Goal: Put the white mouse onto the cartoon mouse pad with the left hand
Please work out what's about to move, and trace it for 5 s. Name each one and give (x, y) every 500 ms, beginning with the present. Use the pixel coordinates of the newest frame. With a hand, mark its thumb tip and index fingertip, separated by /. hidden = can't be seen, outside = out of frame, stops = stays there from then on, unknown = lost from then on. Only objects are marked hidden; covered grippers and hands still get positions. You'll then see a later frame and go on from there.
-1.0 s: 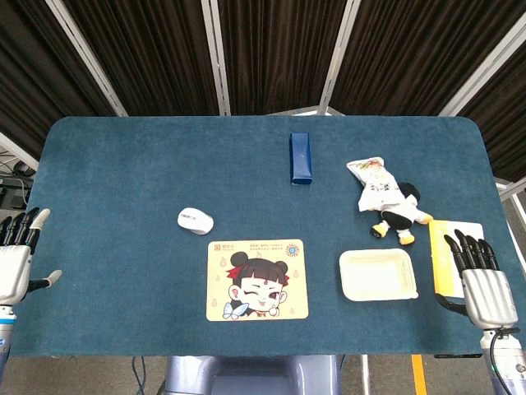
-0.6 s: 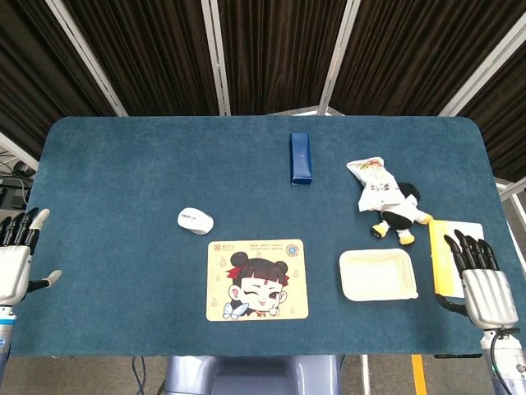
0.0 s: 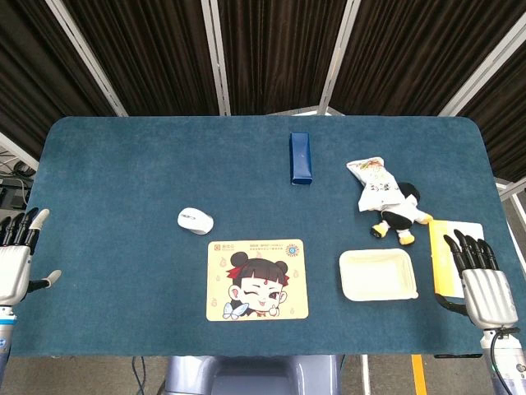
white computer mouse: (196, 221) (196, 221) (196, 221) (196, 221) (196, 221) (196, 221) (196, 221) (198, 220) (211, 221) (231, 239) (239, 258)
left robot hand: (59, 273)/(47, 211) (59, 273)/(48, 211) (78, 244)/(71, 181) (131, 222)/(139, 165) (162, 229)/(176, 184) (179, 234)/(194, 194) (190, 236)/(204, 199) (196, 236)/(210, 200) (205, 236)/(225, 203) (218, 250)/(249, 229) (224, 265)/(258, 256)

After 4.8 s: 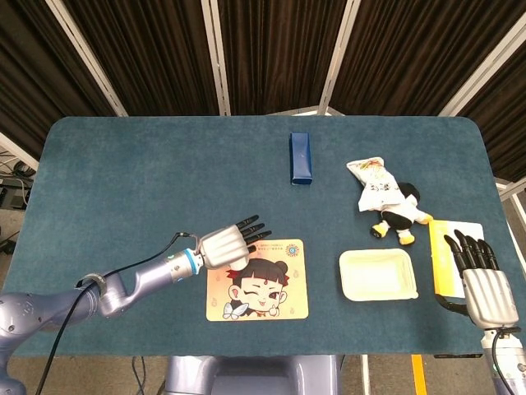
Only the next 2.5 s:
white computer mouse: (236, 253) (245, 266) (250, 273) stops
left robot hand: (220, 260)/(254, 249) (229, 272)/(265, 267) (234, 278)/(271, 276) (237, 274)/(275, 263) (205, 243)/(241, 217) (99, 243)/(115, 189)

